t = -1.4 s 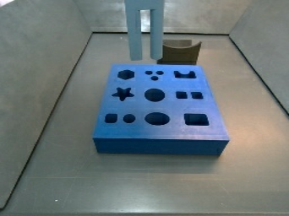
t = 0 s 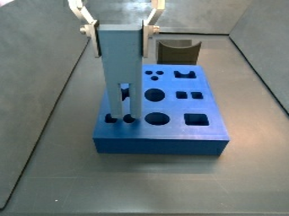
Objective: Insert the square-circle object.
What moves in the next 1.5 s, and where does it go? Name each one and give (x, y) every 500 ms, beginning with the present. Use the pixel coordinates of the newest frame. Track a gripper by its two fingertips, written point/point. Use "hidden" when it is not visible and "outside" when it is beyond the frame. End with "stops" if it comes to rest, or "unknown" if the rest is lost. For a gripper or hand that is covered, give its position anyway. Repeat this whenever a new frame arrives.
gray-blue two-pronged square-circle peg: (122, 70) (117, 79) (112, 89) (115, 101)
robot gripper: (98, 56)/(145, 57) (94, 66)/(139, 67) (89, 77)/(132, 79) (94, 89)/(134, 91)

